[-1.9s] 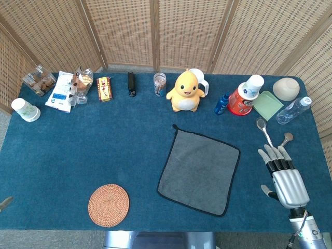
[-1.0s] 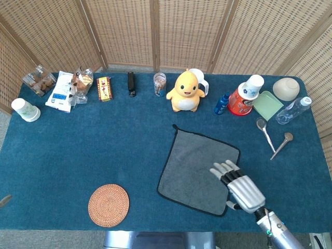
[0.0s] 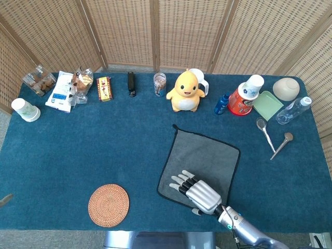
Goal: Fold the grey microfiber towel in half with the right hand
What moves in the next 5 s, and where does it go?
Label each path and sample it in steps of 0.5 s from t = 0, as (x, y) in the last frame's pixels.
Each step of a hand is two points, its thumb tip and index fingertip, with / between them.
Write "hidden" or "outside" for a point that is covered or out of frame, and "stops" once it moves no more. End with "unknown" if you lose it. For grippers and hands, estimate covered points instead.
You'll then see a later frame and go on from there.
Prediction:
grey and blue microfiber towel: (199, 172) (199, 172) (199, 172) (199, 172) (199, 171) (200, 170) (200, 167) (202, 163) (202, 159) (203, 156) (203, 155)
right robot hand: (193, 210)/(170, 185) (189, 210)/(166, 186) (187, 207)/(165, 183) (188, 204)/(169, 183) (186, 198)/(179, 193) (185, 194)/(182, 194) (189, 188)/(186, 188) (194, 171)/(191, 172) (196, 158)/(193, 158) (199, 151)/(195, 147) (201, 153)/(195, 131)

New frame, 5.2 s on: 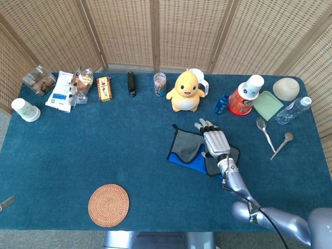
right robot hand: (202, 153)/(195, 124) (200, 154)/(191, 122) (209, 171)/(196, 141) (215, 175)/(201, 146) (216, 177)/(201, 150) (213, 176)/(203, 159) (211, 172)/(209, 169) (212, 167)/(210, 167) (215, 167)/(206, 158) (215, 173)/(202, 153) (213, 175)/(199, 155)

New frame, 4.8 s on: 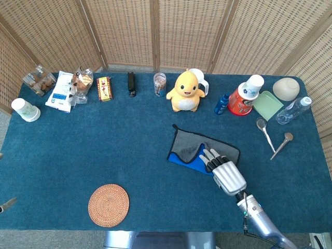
right robot hand: (214, 176)/(200, 156) (212, 173)/(198, 154) (213, 172)/(202, 157) (212, 172)/(209, 169) (213, 170)/(210, 169) (215, 165)/(212, 164) (224, 162)/(221, 159) (231, 159)/(227, 146) (230, 161)/(231, 134) (233, 155)/(236, 129) (236, 154)/(237, 128)

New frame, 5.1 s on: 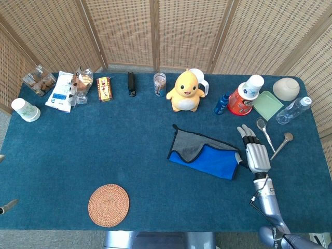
right robot hand: (236, 154)/(238, 128) (233, 160)/(236, 128) (217, 164)/(215, 134) (197, 164)/(193, 135) (183, 164)/(178, 136) (178, 162)/(175, 134) (179, 160)/(176, 135) (181, 159)/(180, 151) (181, 159)/(178, 151) (183, 152)/(179, 146) (182, 151)/(179, 149)

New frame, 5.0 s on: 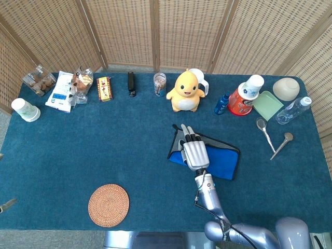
right robot hand: (182, 151)/(179, 149) (181, 148)/(178, 147) (176, 146)/(173, 143) (175, 144)/(170, 132) (179, 144)/(170, 120) (185, 145)/(175, 121) (176, 145)/(165, 122) (178, 147)/(168, 125) (184, 149)/(178, 136) (187, 152)/(184, 145) (187, 151)/(185, 146)
left robot hand: (17, 199)/(3, 155) (17, 199)/(4, 155) (18, 199)/(5, 155) (17, 199)/(5, 155) (17, 199)/(4, 155) (18, 200)/(5, 155) (18, 200)/(6, 155) (18, 200)/(6, 155) (19, 200)/(8, 156) stops

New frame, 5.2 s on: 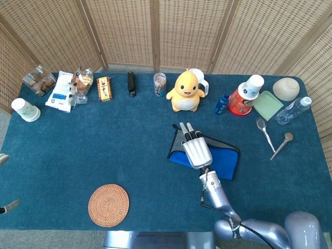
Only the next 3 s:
right robot hand: (186, 150)/(183, 145) (183, 146)/(179, 143) (182, 144)/(179, 141) (181, 140)/(177, 135) (182, 136)/(175, 125) (186, 140)/(176, 119) (200, 147)/(196, 116)

